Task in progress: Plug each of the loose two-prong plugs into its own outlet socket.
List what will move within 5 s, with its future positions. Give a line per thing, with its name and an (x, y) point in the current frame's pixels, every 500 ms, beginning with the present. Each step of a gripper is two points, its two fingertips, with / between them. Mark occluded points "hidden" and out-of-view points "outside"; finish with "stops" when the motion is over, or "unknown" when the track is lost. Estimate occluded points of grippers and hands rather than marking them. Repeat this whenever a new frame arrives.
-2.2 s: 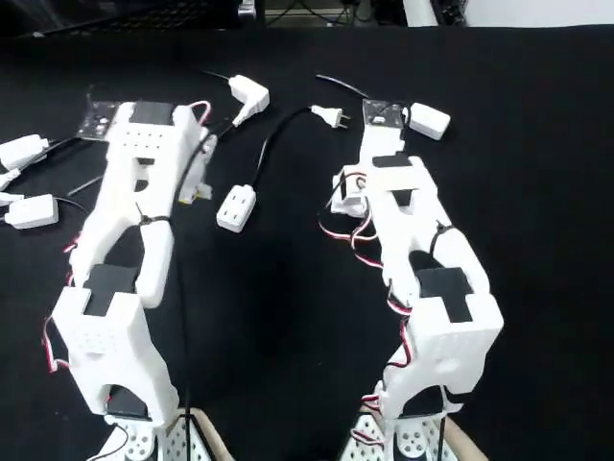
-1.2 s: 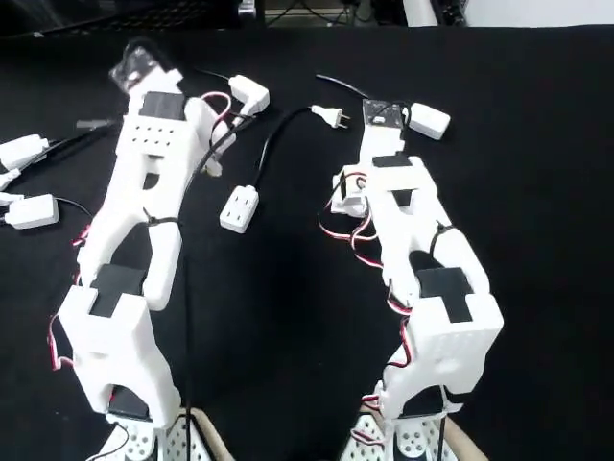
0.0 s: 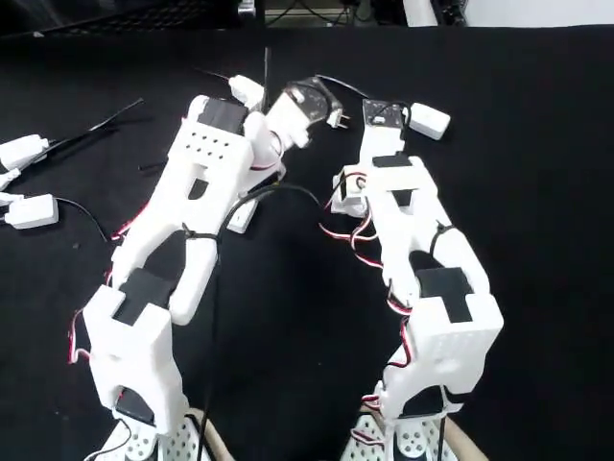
white outlet socket with black cord: (239, 209) (239, 209) (239, 209) (239, 209) (239, 209) (239, 209) (239, 209) (238, 208) (234, 204) (228, 201) (218, 200)
left gripper: (236, 163)/(247, 175) (238, 173)/(244, 187) (240, 183)/(242, 200) (235, 194)/(232, 211) (234, 192)/(232, 209) (236, 192)/(234, 209) (240, 193)/(238, 211) (239, 194)/(237, 212) (238, 190)/(236, 208) (232, 188)/(231, 205) (221, 187)/(219, 204)

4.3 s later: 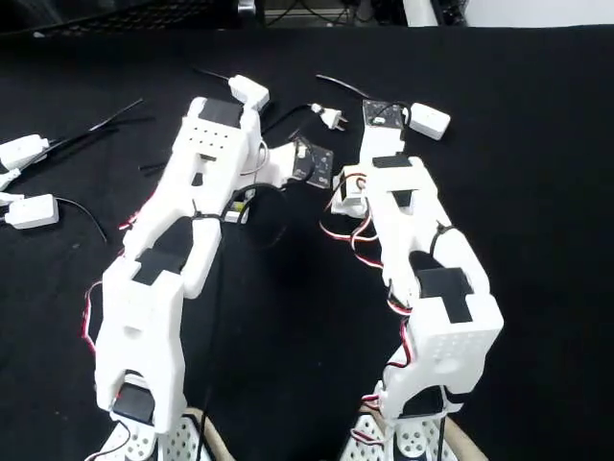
white outlet socket with black cord: (232, 202) (222, 201) (212, 200) (202, 199) (191, 200) (181, 201) hidden (131, 198) (122, 202) (116, 205) (117, 206)
white socket with inserted plug: (248, 97) (244, 95) (240, 93) stops
left gripper: (237, 188)/(235, 206) (225, 187)/(224, 205) (214, 186)/(213, 204) (202, 185)/(201, 203) (191, 185)/(191, 203) (178, 185)/(178, 202) (156, 181)/(158, 198) (136, 181)/(138, 198) (120, 188)/(126, 208) (108, 196)/(114, 217) (97, 203)/(102, 222)

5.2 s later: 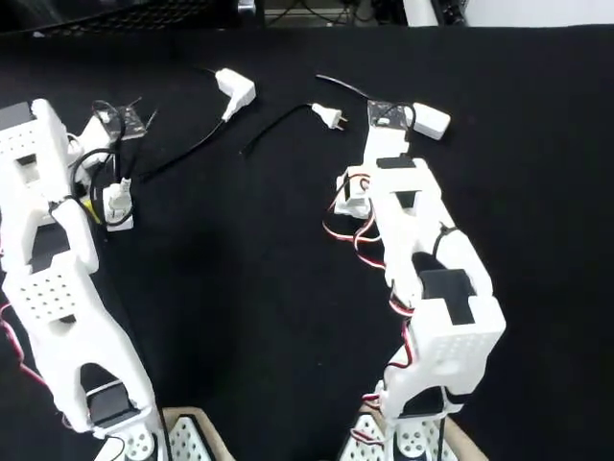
white outlet socket with black cord: (118, 206) (135, 204) (152, 201) (152, 201) (156, 206) (166, 213) (205, 218) (226, 218) (224, 215) stops
white two-prong plug with black cord: (121, 195) (149, 206) (178, 216) (178, 216) (183, 219) (191, 222) (226, 221) (246, 219) stops
left gripper: (92, 206)/(98, 224) (100, 224)/(97, 233) (108, 242)/(96, 243) (110, 247)/(90, 243) (143, 213)/(124, 214) (164, 210)/(145, 211) (205, 218)/(182, 215) (201, 238)/(177, 234) (155, 271)/(131, 267) (109, 303)/(84, 301) (112, 320)/(88, 323)
right gripper: (374, 206)/(391, 206) (371, 207)/(389, 207) (368, 208)/(386, 207) (330, 218)/(347, 211) (330, 217)/(347, 210) (329, 215)/(347, 208) (331, 213)/(348, 206) (332, 212)/(349, 206) (332, 212)/(349, 206) (332, 212)/(349, 206) (289, 210)/(308, 200)

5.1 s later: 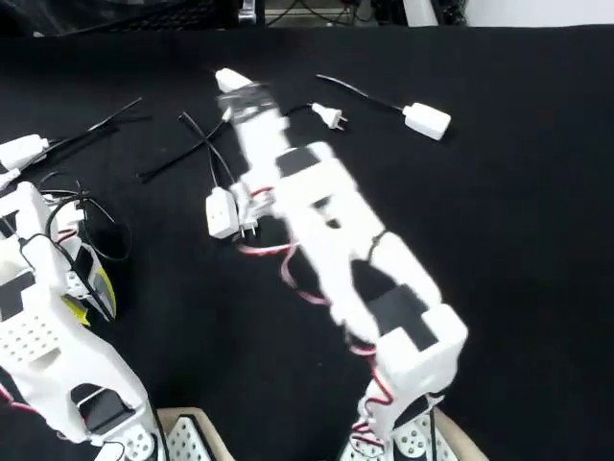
left gripper: (113, 322)/(89, 325) (114, 321)/(90, 325) (114, 321)/(90, 325) (114, 321)/(90, 325) (114, 321)/(90, 325) (114, 321)/(90, 325) (116, 321)/(92, 323) (127, 304)/(103, 306) (126, 230)/(139, 229) (122, 178)/(146, 177) (104, 167)/(129, 158)
right gripper: (278, 209)/(297, 199) (233, 223)/(253, 206) (225, 224)/(247, 207) (216, 226)/(240, 207) (210, 227)/(235, 208) (213, 230)/(237, 212) (213, 230)/(236, 213) (217, 227)/(240, 211) (220, 226)/(242, 211) (219, 229)/(241, 214) (218, 231)/(240, 216)

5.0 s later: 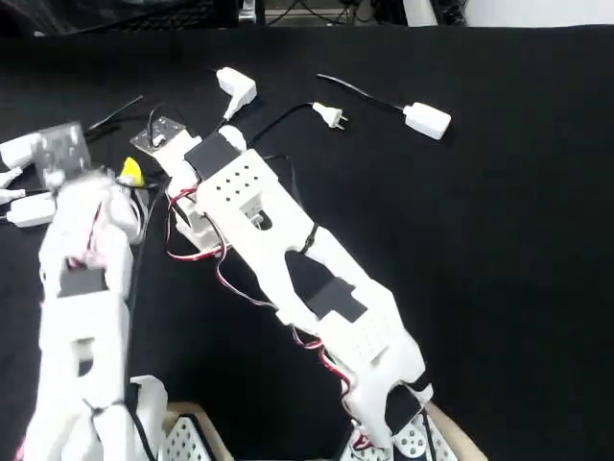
left gripper: (104, 167)/(129, 158) (111, 174)/(135, 169) (137, 188)/(159, 187) (150, 189)/(172, 186) (164, 190)/(186, 184) (162, 190)/(184, 182) (145, 190)/(167, 181) (137, 190)/(159, 181) stops
right gripper: (218, 231)/(240, 216) (217, 242)/(239, 226) (232, 253)/(254, 236) (241, 238)/(264, 222) (251, 223)/(273, 208) (253, 216)/(276, 201) (282, 204)/(305, 191) (325, 194)/(350, 183) (374, 216)/(398, 204) (351, 256)/(374, 242) (304, 253)/(326, 239)

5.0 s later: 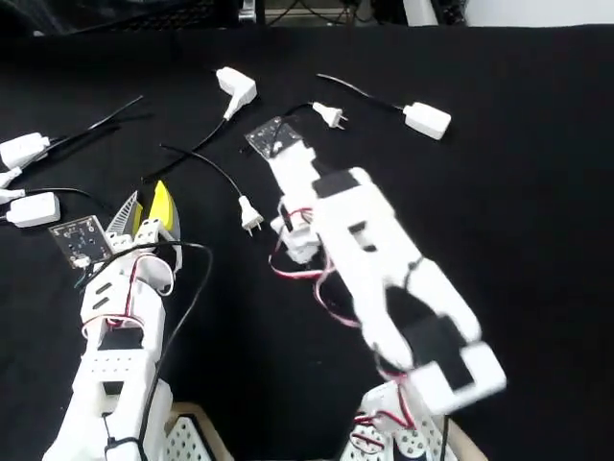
white outlet socket with black cord: (304, 245) (301, 245) (300, 245) (290, 247) (283, 247) (274, 249) (266, 252) (260, 254) (263, 251) (280, 241) (277, 237)
left gripper: (137, 190)/(159, 181) (137, 190)/(159, 181) (134, 190)/(156, 180) (129, 191)/(151, 180) (115, 193)/(137, 181) stops
right gripper: (301, 253)/(323, 239) (294, 250)/(316, 236) (293, 250)/(315, 236) (280, 253)/(302, 239) (275, 253)/(297, 238) (266, 255)/(288, 240) (257, 259)/(279, 243) (251, 261)/(272, 244) (254, 259)/(275, 242) (272, 247)/(294, 231) (278, 225)/(311, 215)

